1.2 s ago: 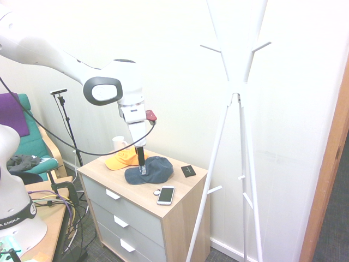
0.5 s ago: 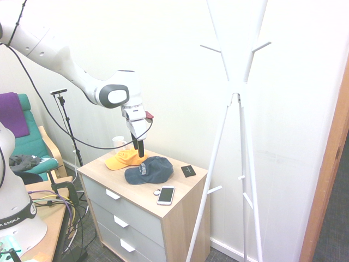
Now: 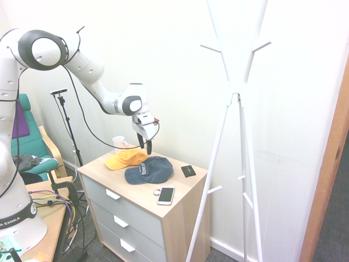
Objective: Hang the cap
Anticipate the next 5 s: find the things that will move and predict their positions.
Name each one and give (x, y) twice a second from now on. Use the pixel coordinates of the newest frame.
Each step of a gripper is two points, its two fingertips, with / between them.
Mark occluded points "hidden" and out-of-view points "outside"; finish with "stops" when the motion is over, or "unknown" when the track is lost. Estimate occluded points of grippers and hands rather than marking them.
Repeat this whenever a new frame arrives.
dark blue baseball cap: (150, 170) (150, 170) (150, 170) (151, 171) (152, 169) (159, 158) (170, 133) (181, 102) (184, 58) (189, 39) (197, 50)
gripper: (149, 151)/(143, 146) (158, 161)/(152, 156) (162, 161)/(154, 157) (160, 160)/(156, 158) (160, 160)/(159, 159) (157, 142)/(156, 142) (161, 118)/(160, 118) (174, 82)/(174, 83) (173, 33)/(173, 35) (178, 4)/(178, 6) (194, 33)/(194, 35)

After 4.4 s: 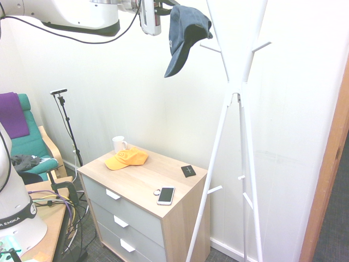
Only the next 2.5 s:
dark blue baseball cap: (187, 37) (195, 48) (203, 60) (207, 70) (206, 78) (203, 81)
gripper: (175, 8)/(175, 10) (194, 27)/(193, 29) (194, 42)/(194, 44) (196, 41)/(194, 51) (194, 39)/(191, 60) (191, 46)/(188, 66)

